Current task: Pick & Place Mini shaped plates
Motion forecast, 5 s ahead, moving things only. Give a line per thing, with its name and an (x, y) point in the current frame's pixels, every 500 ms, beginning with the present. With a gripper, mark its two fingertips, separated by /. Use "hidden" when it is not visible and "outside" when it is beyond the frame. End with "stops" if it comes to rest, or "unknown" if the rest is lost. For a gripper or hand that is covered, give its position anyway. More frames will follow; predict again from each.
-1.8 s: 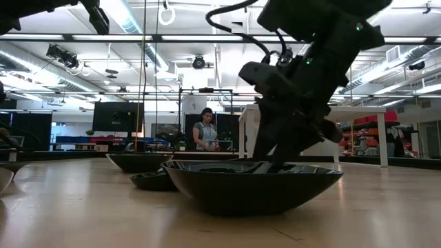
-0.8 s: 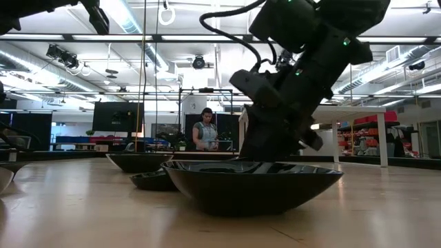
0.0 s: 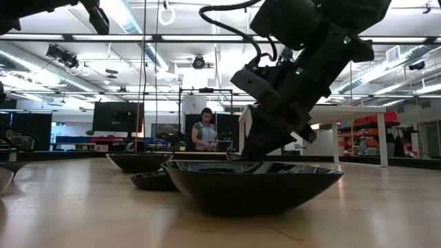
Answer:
small black dish: (238, 159) (266, 78) (291, 72) (300, 98) hidden hidden hidden hidden hidden (302, 92) (307, 104)
robot's right gripper: (244, 162)/(244, 162) (247, 53)/(247, 53) (292, 74)/(292, 74) (297, 99)/(298, 99) (298, 100)/(299, 100) (294, 99)/(295, 100) (299, 103)/(307, 105) (296, 111)/(302, 112) (300, 102)/(301, 102) (306, 92)/(306, 92) (307, 99)/(309, 99)

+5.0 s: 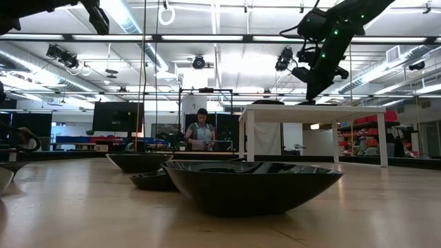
robot's right gripper: (307, 99)/(309, 99) (300, 100)/(304, 100) (298, 106)/(298, 107) (299, 105)/(299, 105) (301, 110)/(302, 110) (296, 108)/(296, 108) (303, 107)/(303, 107) (310, 100)/(311, 100) (310, 105)/(310, 105) (289, 83)/(289, 83) (220, 29)/(220, 29)

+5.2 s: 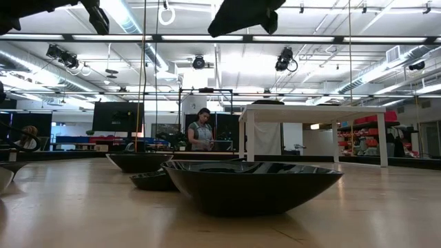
shallow black mini plate: hidden hidden hidden hidden (260, 36) (312, 60) (321, 89) (321, 98) (324, 103) stops
robot's right gripper: (212, 35)/(212, 36) (261, 108)/(259, 116) (260, 168)/(256, 169) (263, 172)/(262, 172) (264, 58)/(265, 59) (327, 52)/(327, 52) (326, 82)/(327, 82) (327, 93)/(327, 93) (328, 92)/(335, 93) (282, 63)/(288, 67) (189, 55)/(191, 60)

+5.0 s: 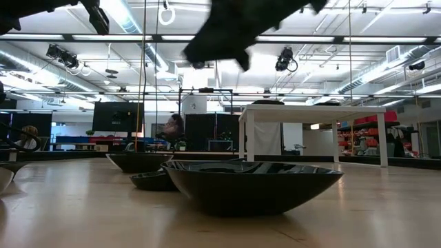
black mini bowl: (139, 163) (139, 163) (139, 163) (141, 162) (147, 163) (207, 50) (256, 86) (267, 99) (269, 103) stops
robot's right gripper: (189, 55)/(191, 60) (155, 139)/(166, 143) (162, 148)/(173, 152) (160, 161)/(171, 164) (160, 155)/(161, 156) (211, 47)/(212, 48) (272, 84)/(272, 84) (276, 96)/(277, 97) (270, 68)/(276, 73) (245, 3)/(246, 8) (211, 34)/(211, 35)

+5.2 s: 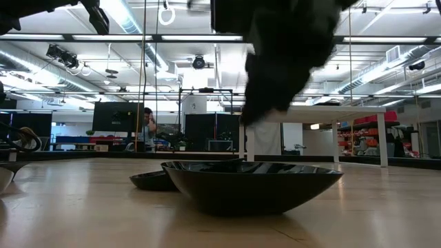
black teardrop dish: (175, 178) (171, 178) (175, 177) (176, 176) (194, 138) (219, 86) (244, 34) (272, 65) (298, 97) (301, 103) (301, 103)
robot's right gripper: (243, 115)/(243, 116) (223, 156)/(223, 157) (202, 144)/(203, 144) (195, 153)/(211, 164) (195, 162)/(201, 165) (194, 156)/(194, 156) (228, 31)/(228, 31) (292, 75)/(292, 75) (294, 93)/(294, 93) (295, 96)/(298, 97) (285, 98)/(288, 99)

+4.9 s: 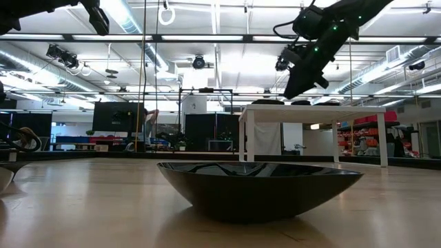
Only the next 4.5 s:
robot's left gripper: outside outside outside outside outside outside outside outside outside (156, 1)/outside
robot's right gripper: (284, 97)/(287, 98) (287, 102)/(288, 103) (301, 106)/(301, 106) (302, 103)/(303, 103) (302, 102)/(302, 102) (272, 52)/(272, 52) (220, 18)/(220, 18) (285, 55)/(284, 55) (256, 38)/(256, 39) (255, 37)/(255, 38)

